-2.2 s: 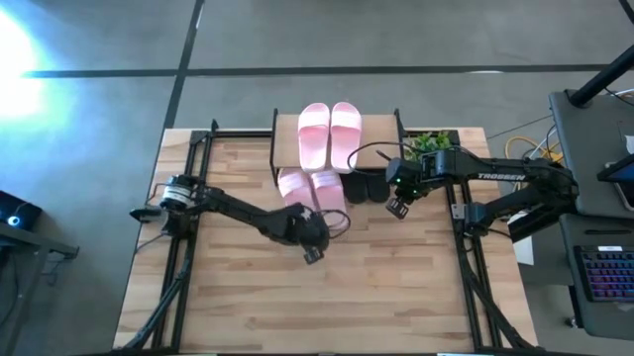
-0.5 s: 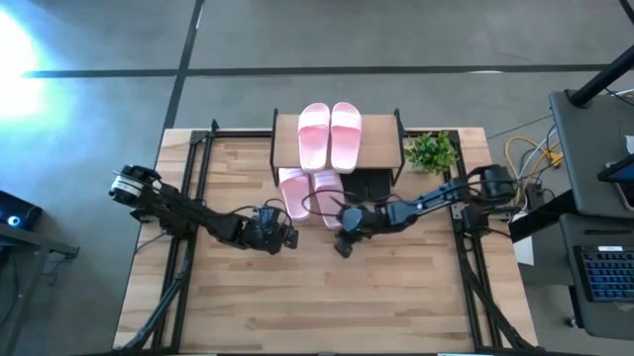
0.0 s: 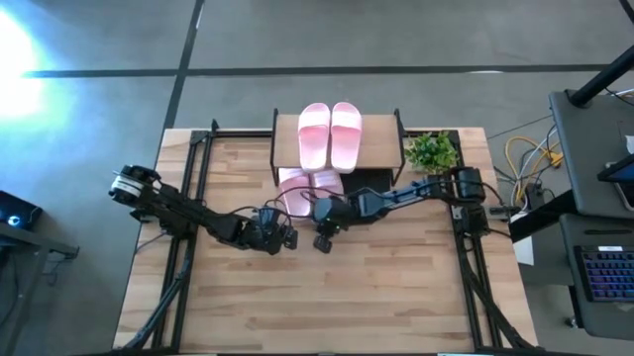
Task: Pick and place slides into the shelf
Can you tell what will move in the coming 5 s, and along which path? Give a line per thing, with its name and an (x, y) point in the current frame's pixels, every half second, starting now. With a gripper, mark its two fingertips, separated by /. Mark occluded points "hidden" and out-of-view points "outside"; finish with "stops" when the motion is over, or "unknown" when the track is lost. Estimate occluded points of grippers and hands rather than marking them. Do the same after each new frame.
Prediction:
pink slide with striped strap: (296, 192) (296, 192) (296, 192) (296, 192) (293, 176) stops
pink slide with striped strap: (330, 198) (330, 198) (326, 186) (324, 182) (322, 180) (321, 180) (321, 180) (320, 173) stops
robot's left gripper: (294, 228)/(294, 228) (295, 227)/(295, 227) (295, 227)/(295, 227) (304, 227)/(304, 227) (298, 207)/(298, 207) (298, 203)/(298, 203) (292, 221)/(292, 221) (292, 224)/(292, 224) (291, 223)/(291, 223) (294, 202)/(294, 202) (296, 198)/(296, 198)
robot's right gripper: (314, 229)/(314, 229) (338, 241)/(338, 241) (323, 209)/(323, 209) (339, 214)/(339, 214) (349, 212)/(349, 212) (343, 220)/(343, 220) (325, 218)/(325, 218) (315, 201)/(315, 201) (320, 219)/(320, 219) (363, 208)/(363, 208) (366, 210)/(366, 210)

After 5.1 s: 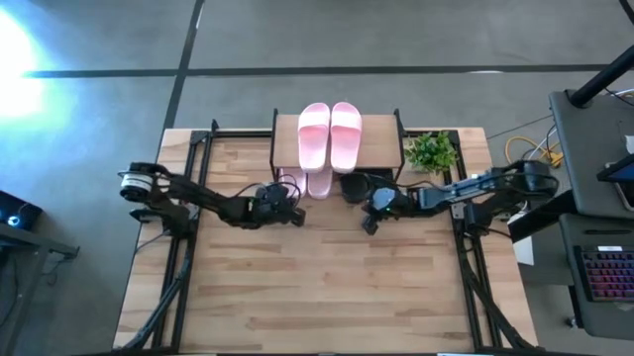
robot's left gripper: (298, 198)/(298, 198) (301, 203)/(301, 203) (302, 206)/(302, 206) (302, 205)/(302, 205) (322, 202)/(322, 202) (288, 164)/(288, 164) (247, 163)/(247, 163) (243, 179)/(243, 179) (245, 180)/(245, 180) stops
robot's right gripper: (363, 209)/(363, 209) (348, 200)/(348, 200) (369, 212)/(369, 212) (375, 200)/(375, 200) (365, 224)/(365, 224) (412, 186)/(412, 186) (426, 182)/(426, 182) (403, 198)/(403, 198) (400, 206)/(400, 206) stops

